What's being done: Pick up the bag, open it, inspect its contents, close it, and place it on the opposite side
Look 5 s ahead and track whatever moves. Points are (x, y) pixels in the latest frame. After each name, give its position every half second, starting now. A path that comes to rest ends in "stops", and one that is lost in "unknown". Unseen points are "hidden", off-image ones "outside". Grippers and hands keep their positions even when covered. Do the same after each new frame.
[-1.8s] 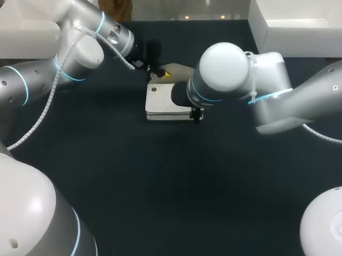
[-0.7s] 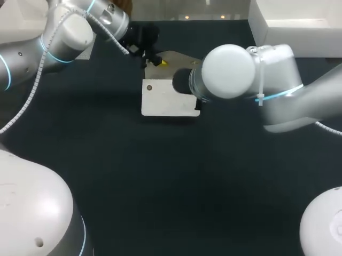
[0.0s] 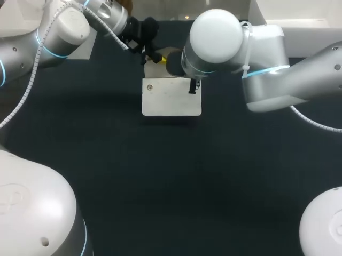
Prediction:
robot's right gripper: (192, 72) (191, 74) (189, 76) (187, 80) (188, 83) (187, 86) (187, 89) (187, 90) (187, 90) (187, 90) (187, 87)

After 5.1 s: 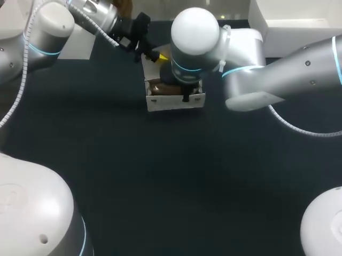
small white handbag: (173, 79) (173, 87) (173, 88) (173, 88) (173, 88) (173, 88) (173, 89) stops
robot's left gripper: (164, 58) (165, 61) (166, 63) (166, 67) (164, 69) (165, 67) (167, 68) (168, 69) (168, 72) stops
robot's right gripper: (187, 84) (191, 75) (193, 78) (194, 88) (193, 93) (192, 98) (190, 104) (190, 105) (191, 102) (192, 99) (191, 99)

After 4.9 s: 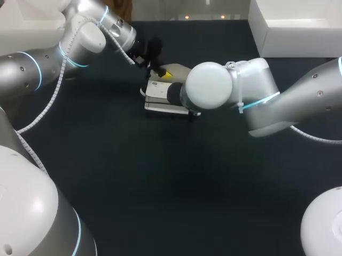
small white handbag: (173, 91) (173, 94) (173, 97) (173, 99) (173, 100) (173, 100) (172, 100) (172, 101) stops
robot's left gripper: (169, 73) (169, 75) (169, 82) (168, 85) (167, 86) (166, 87) (165, 82) (165, 85) (164, 94) stops

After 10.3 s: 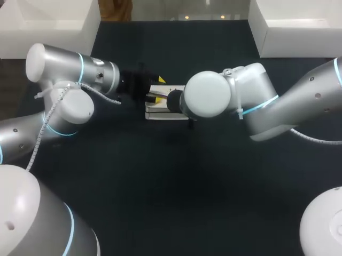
robot's left gripper: (160, 90) (154, 86) (147, 82) (140, 81) (140, 79) (142, 72) (138, 74) (133, 76) (134, 80) stops
robot's right gripper: (191, 105) (192, 103) (201, 91) (206, 82) (205, 80) (212, 73) (218, 77) (218, 78) (218, 81) (217, 82) (211, 80)

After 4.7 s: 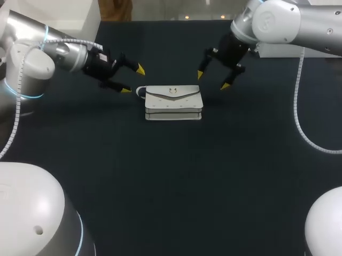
robot's left gripper: (134, 80) (135, 81) (138, 83) (142, 87) (144, 88) (147, 89) (147, 90) (148, 90) (148, 92) (148, 91) (144, 91)
robot's right gripper: (213, 81) (212, 83) (208, 88) (206, 89) (203, 92) (199, 93) (198, 94) (199, 94) (199, 94) (199, 94) (206, 91)

